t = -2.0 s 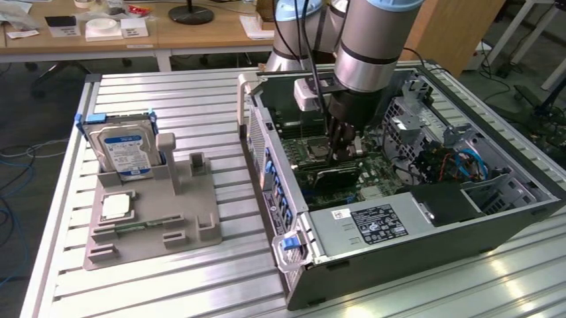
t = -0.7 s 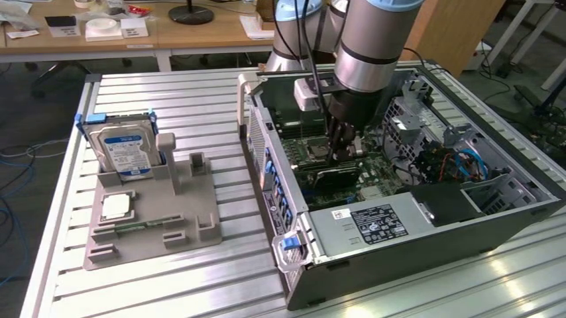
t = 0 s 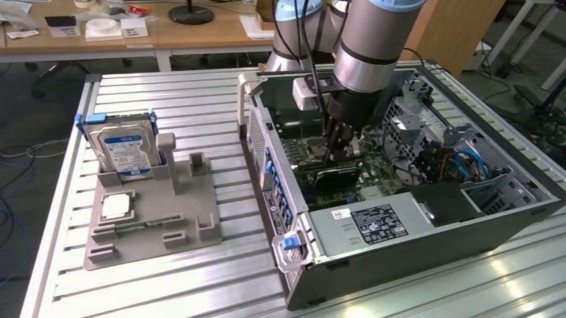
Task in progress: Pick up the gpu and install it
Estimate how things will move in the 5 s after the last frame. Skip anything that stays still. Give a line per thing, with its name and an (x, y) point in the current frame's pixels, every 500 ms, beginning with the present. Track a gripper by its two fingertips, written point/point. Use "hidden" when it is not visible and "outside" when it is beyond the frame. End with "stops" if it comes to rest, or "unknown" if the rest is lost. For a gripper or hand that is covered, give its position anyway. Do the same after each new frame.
gripper: (328, 164)/(328, 165) (323, 165)/(324, 166) (321, 167)/(321, 167) (319, 168)/(319, 168) (317, 169)/(317, 169) (315, 170)/(315, 170) stops

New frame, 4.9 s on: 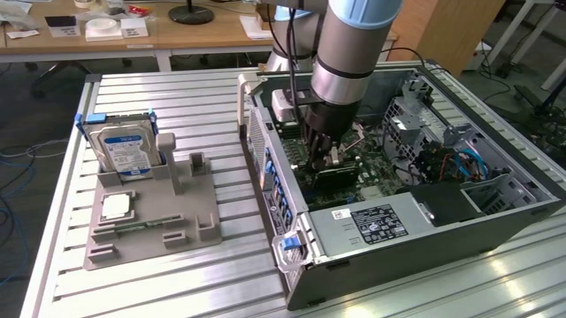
gripper: (311, 173)/(312, 173) (312, 171)/(312, 172) (312, 169)/(312, 169) (313, 169)/(313, 169) (319, 168)/(319, 168) (325, 168)/(325, 168) stops

